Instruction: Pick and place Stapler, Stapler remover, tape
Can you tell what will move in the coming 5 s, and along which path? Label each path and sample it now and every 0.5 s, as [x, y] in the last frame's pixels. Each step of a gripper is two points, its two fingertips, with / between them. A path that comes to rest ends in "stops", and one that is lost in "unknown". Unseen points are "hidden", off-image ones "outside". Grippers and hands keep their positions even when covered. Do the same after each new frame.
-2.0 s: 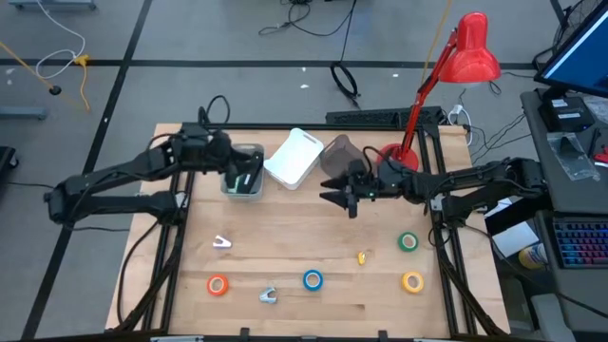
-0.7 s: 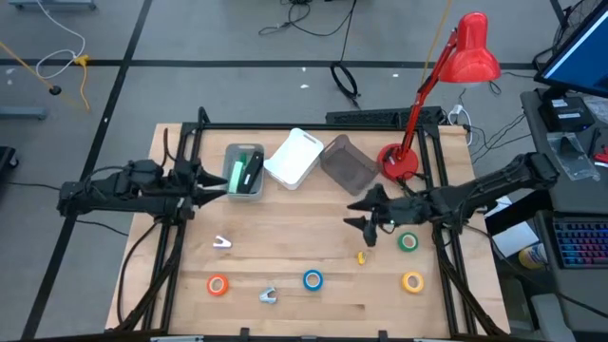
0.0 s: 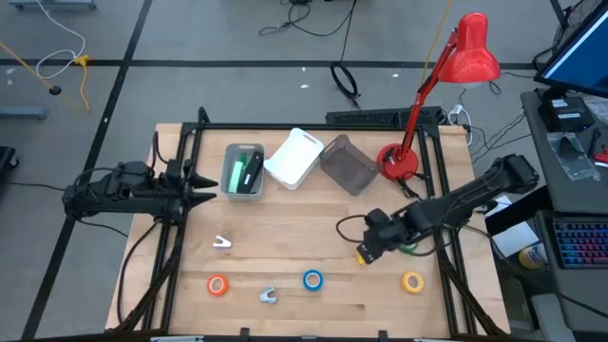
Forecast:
yellow staple remover: [361, 258] [361, 258] hidden [361, 258] [361, 258] [361, 258] [362, 259] [364, 259] [362, 255] [357, 248] [350, 238]
robot's right gripper: [368, 250]/[378, 244] [362, 255]/[374, 252] [357, 257]/[368, 254] [353, 259]/[364, 259] [356, 261]/[366, 261] [357, 258]/[366, 259] [358, 257]/[368, 257] [361, 256]/[370, 257] [363, 258]/[370, 259] [362, 252]/[365, 252] [345, 232]/[348, 233]

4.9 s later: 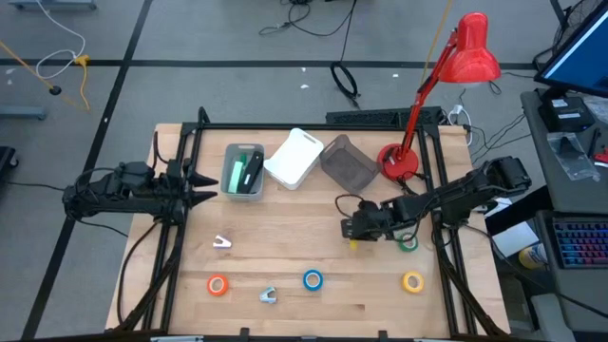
yellow staple remover: [353, 242] [337, 221] [321, 199] [311, 186] [311, 186] [310, 187] [310, 188] [309, 194] [307, 202] [307, 197] [307, 197]
robot's left gripper: [219, 183]/[218, 194] [228, 177]/[227, 187] [268, 188]/[268, 196] [292, 198]/[291, 206] [309, 192]/[309, 200] [307, 194]/[307, 201] [306, 194]/[306, 200] [305, 189]/[305, 195] [298, 196]/[298, 201] [292, 198]/[292, 204] [278, 177]/[278, 185]
robot's right gripper: [351, 237]/[354, 238] [321, 207]/[324, 207] [313, 182]/[314, 182] [311, 178]/[312, 178] [310, 182]/[310, 181] [309, 183]/[310, 183] [309, 183]/[310, 183] [309, 183]/[310, 183] [310, 189]/[311, 188] [310, 191]/[311, 190] [310, 203]/[310, 197]

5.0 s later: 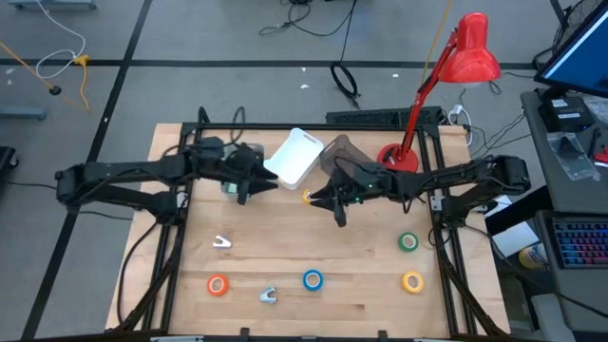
robot's left gripper: [278, 177]/[278, 185] [254, 168]/[254, 178] [251, 167]/[250, 176] stops

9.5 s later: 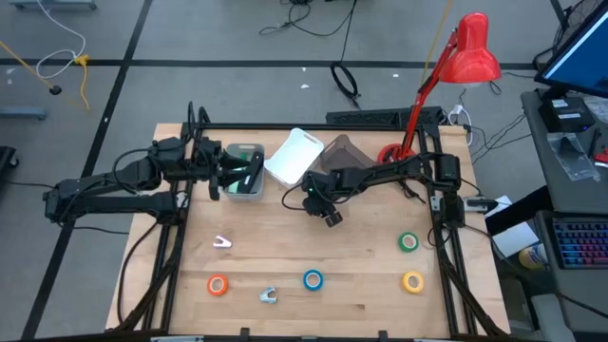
yellow staple remover: hidden hidden hidden [307, 195] [304, 196] [301, 198] [299, 197] [297, 196] [295, 195] stops
robot's left gripper: [250, 163]/[250, 172] [250, 163]/[250, 172] [250, 163]/[250, 172] [267, 171]/[268, 178] [288, 183]/[287, 192] [291, 194]/[289, 206] [294, 192]/[294, 203] [294, 192]/[294, 204] [293, 189]/[294, 201] [292, 189]/[294, 199] [293, 186]/[295, 196]
robot's right gripper: [317, 212]/[312, 203] [317, 210]/[314, 204] [316, 208]/[315, 205] [309, 196]/[309, 193] [303, 194]/[303, 191] [303, 202]/[303, 199] [302, 202]/[302, 199] [299, 201]/[299, 198] [297, 199]/[297, 196] stops

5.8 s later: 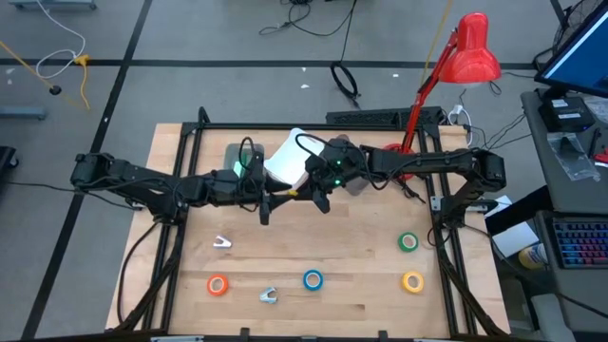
yellow staple remover: [293, 193] [288, 190] [284, 187] [281, 185] hidden hidden hidden hidden hidden hidden hidden
robot's left gripper: [292, 187]/[294, 196] [293, 190]/[294, 193] [292, 186]/[292, 189] [266, 174]/[267, 177] [246, 158]/[248, 159] [243, 152]/[246, 153] [245, 148]/[248, 149] [242, 154]/[244, 155] [243, 155]/[247, 157] [242, 154]/[248, 158] [238, 146]/[248, 152]
robot's right gripper: [295, 198]/[295, 195] [295, 198]/[295, 195] [295, 197]/[296, 190] [306, 190]/[308, 180] stops

